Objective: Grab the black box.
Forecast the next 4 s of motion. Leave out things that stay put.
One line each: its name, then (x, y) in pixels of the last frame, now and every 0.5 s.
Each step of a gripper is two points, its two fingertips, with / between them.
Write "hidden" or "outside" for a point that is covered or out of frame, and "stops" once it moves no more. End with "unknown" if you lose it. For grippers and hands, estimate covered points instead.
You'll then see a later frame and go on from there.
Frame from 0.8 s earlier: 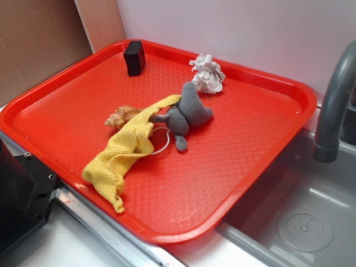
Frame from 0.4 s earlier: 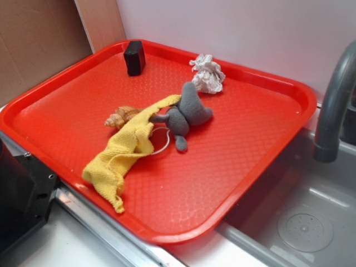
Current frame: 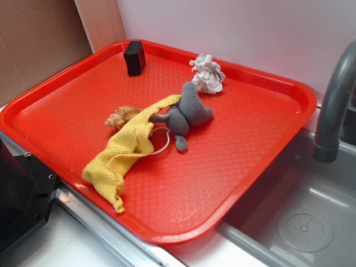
black box: (135, 58) (135, 58) (135, 58) (135, 58) (135, 58) (135, 58) (135, 58) (133, 59) (120, 43)
robot's right gripper: outside (45, 8)/(83, 3) (60, 15)/(98, 12) (107, 37)/(142, 37) (91, 49)/(127, 49) (100, 50)/(132, 51) (120, 52)/(152, 52) (127, 65)/(157, 69) (119, 53)/(140, 57)

